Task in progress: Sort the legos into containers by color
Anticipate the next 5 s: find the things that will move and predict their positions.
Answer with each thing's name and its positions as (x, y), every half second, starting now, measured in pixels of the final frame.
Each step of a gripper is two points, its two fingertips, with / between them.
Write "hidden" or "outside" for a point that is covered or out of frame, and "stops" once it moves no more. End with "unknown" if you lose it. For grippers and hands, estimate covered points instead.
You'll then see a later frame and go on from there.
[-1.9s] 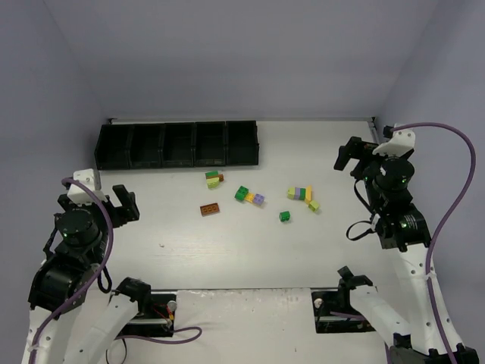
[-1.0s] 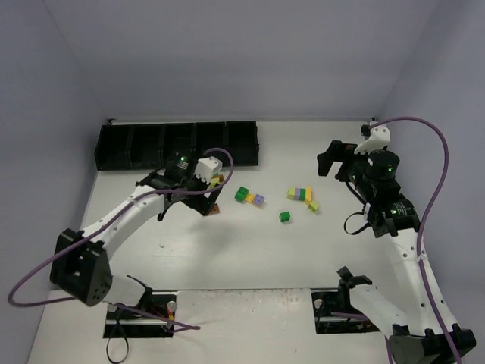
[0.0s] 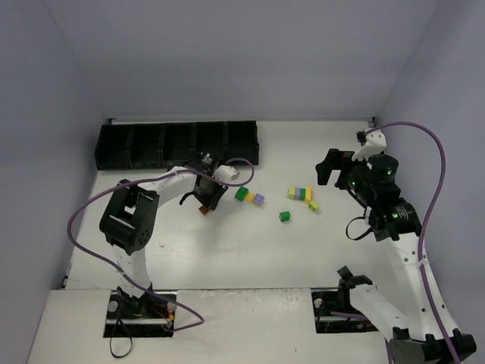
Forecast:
brown flat lego brick: (208, 207) hidden hidden (114, 146) hidden (113, 147) (113, 147) (113, 147) (113, 147) (113, 147) hidden
robot's left gripper: (209, 204)/(213, 208) (156, 156)/(164, 158) (109, 132)/(116, 131) (104, 136)/(119, 134) (121, 135)/(138, 133) (230, 171)/(246, 177) (273, 205)/(285, 217) (280, 210)/(287, 219) (278, 213)/(281, 217) (234, 166)/(239, 169) (142, 135)/(148, 134)
robot's right gripper: (317, 166)/(348, 166) (315, 167)/(346, 166) (310, 172)/(340, 171) (309, 175)/(338, 174) (313, 175)/(342, 176) (316, 176)/(345, 179) (316, 177)/(345, 181) (319, 181)/(348, 186) (319, 182)/(349, 187) (319, 182)/(349, 187) (315, 185)/(344, 190)

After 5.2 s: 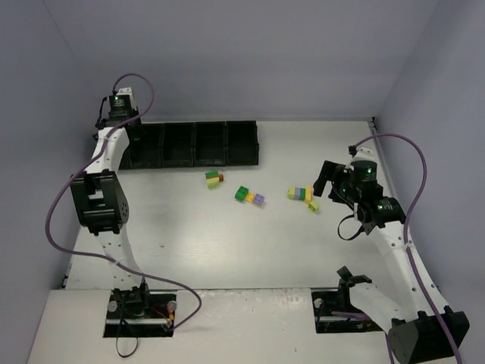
small lime lego brick: (314, 206) (314, 206) (314, 206) (313, 205) (310, 204) hidden hidden (239, 148) stops
robot's left gripper: (135, 135)/(141, 134) (136, 141)/(149, 138) (137, 133)/(151, 128) (155, 167)/(171, 163) (151, 181)/(167, 177) (154, 195)/(170, 192) (156, 206)/(172, 202) (157, 212)/(173, 208) (160, 211)/(175, 207) (165, 207)/(181, 204) (173, 207)/(188, 204)
robot's right gripper: (314, 185)/(343, 190) (314, 195)/(340, 204) (308, 199)/(330, 209) (308, 202)/(325, 210) (306, 201)/(315, 204) (280, 139)/(289, 139) (247, 141)/(255, 139) (234, 143)/(246, 140) (243, 144)/(257, 139) (292, 166)/(311, 167) (303, 179)/(320, 183)

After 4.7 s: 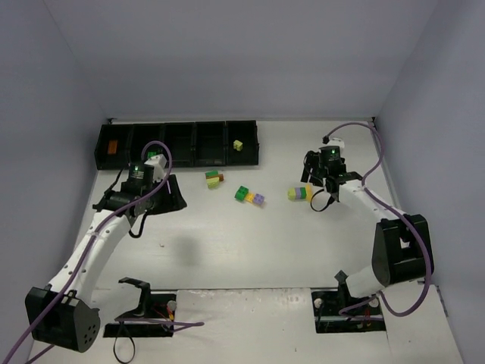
rounded lime lego brick: (292, 194) (290, 193) hidden hidden hidden hidden hidden (268, 174) hidden hidden hidden
lavender lego brick: (298, 193) hidden hidden hidden hidden hidden hidden hidden hidden hidden (272, 195)
green lego brick: (303, 193) (301, 194) hidden (289, 193) hidden hidden hidden hidden hidden hidden hidden
curved yellow lego brick: (309, 193) (307, 195) hidden (293, 199) (293, 199) (291, 200) (285, 199) (274, 195) (275, 199) (275, 203) (277, 208)
robot's left gripper: (169, 207)/(184, 204) (174, 206)/(189, 204) (175, 205)/(190, 202) (176, 205)/(191, 203) (176, 205)/(191, 203) (177, 206)/(192, 204) (191, 198)/(206, 197) (227, 178)/(244, 176) (257, 179)/(273, 178) (268, 180)/(275, 180) (252, 166)/(259, 165)
robot's right gripper: (306, 176)/(324, 179) (297, 187)/(314, 191) (276, 201)/(292, 203) (284, 190)/(300, 191) (282, 193)/(297, 190) (284, 195)/(293, 192) (279, 189)/(287, 187) (266, 186)/(272, 180) (267, 189)/(274, 183) (270, 191)/(276, 185) (271, 199)/(277, 193)

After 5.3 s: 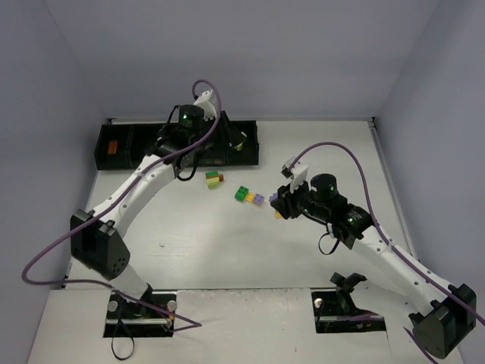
rounded lime lego brick: (242, 136) (242, 137) (236, 152) (239, 154) (239, 155) (239, 155) (239, 155) hidden hidden (239, 155) (239, 155)
lavender lego brick: (274, 199) (273, 196) (271, 190) (267, 184) (263, 183) (261, 184) (258, 184) hidden (249, 185) (237, 178) (229, 179)
curved yellow lego brick: (279, 213) (278, 210) (276, 204) (273, 198) (269, 197) (268, 197) (266, 197) (265, 198) (257, 194) (246, 187) (238, 185)
robot's left gripper: (238, 141)/(246, 139) (241, 129)/(249, 129) (231, 137)/(246, 138) (237, 146)/(253, 144) (252, 172)/(267, 170) (255, 180)/(269, 178) (256, 183)/(267, 182) (262, 184)/(267, 184) (251, 181)/(257, 181) (239, 174)/(245, 174) (228, 177)/(234, 178)
robot's right gripper: (272, 203)/(279, 197) (271, 198)/(277, 192) (268, 194)/(275, 188) (265, 188)/(272, 181) (260, 188)/(266, 181) (259, 187)/(265, 180) (258, 187)/(264, 180) (257, 188)/(263, 181) (249, 189)/(265, 170) (242, 188)/(259, 166) (240, 190)/(255, 169)

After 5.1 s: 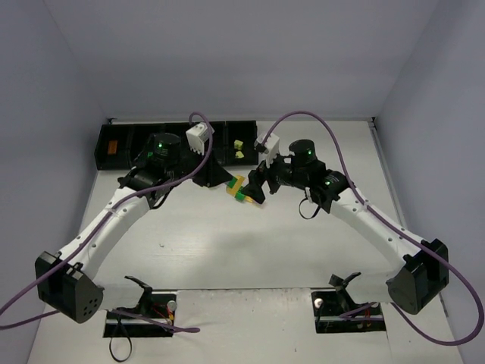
green lego brick: (231, 182) (229, 184) (231, 191) (232, 192) (233, 192) (233, 191) (233, 191) (233, 193) hidden hidden hidden
curved yellow lego brick: (236, 185) (233, 187) (236, 195) (236, 196) (237, 196) (236, 195) (236, 195) (236, 195) (233, 172) (227, 156) (217, 147)
robot's left gripper: (225, 174)/(231, 177) (224, 175)/(228, 183) (228, 182)/(231, 190) (229, 184)/(231, 191) (231, 185)/(233, 193) (232, 187)/(235, 197) (232, 187)/(235, 198) (233, 189)/(235, 197) (220, 177)/(224, 183) (187, 175)/(195, 177) (172, 191)/(181, 193)
robot's right gripper: (241, 191)/(255, 170) (236, 198)/(243, 175) (235, 200)/(238, 182) (236, 200)/(237, 192) (237, 201)/(238, 193) (236, 199)/(237, 191) (236, 200)/(237, 192) (237, 203)/(238, 195) (245, 201)/(249, 195) (222, 149)/(228, 145) (209, 136)/(218, 130)

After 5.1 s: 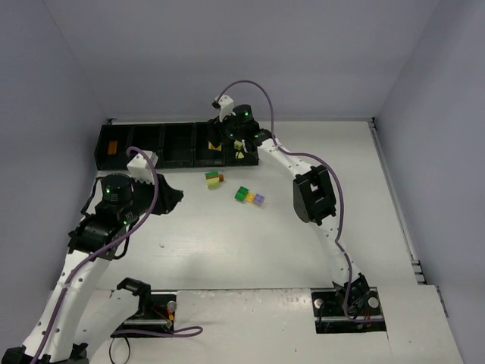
lavender lego brick: hidden hidden (198, 156) (205, 151) (206, 151) (207, 153) (206, 153) (207, 154) (209, 152) stops
green lego brick: hidden hidden (202, 160) (211, 151) (214, 150) (214, 151) (214, 152) (215, 153) stops
robot's left gripper: (172, 192)/(181, 193) (186, 181)/(194, 181) (200, 156)/(207, 155) (211, 150)/(216, 147) (213, 150)/(218, 147) (214, 151)/(218, 149) (214, 152)/(218, 149) (209, 152)/(219, 146) (209, 150)/(214, 148) stops
robot's right gripper: (207, 138)/(219, 129) (212, 147)/(224, 135) (222, 157)/(233, 139) (215, 158)/(223, 138) (209, 159)/(215, 139) (209, 155)/(211, 145) (210, 156)/(212, 146) (211, 158)/(214, 149) stops

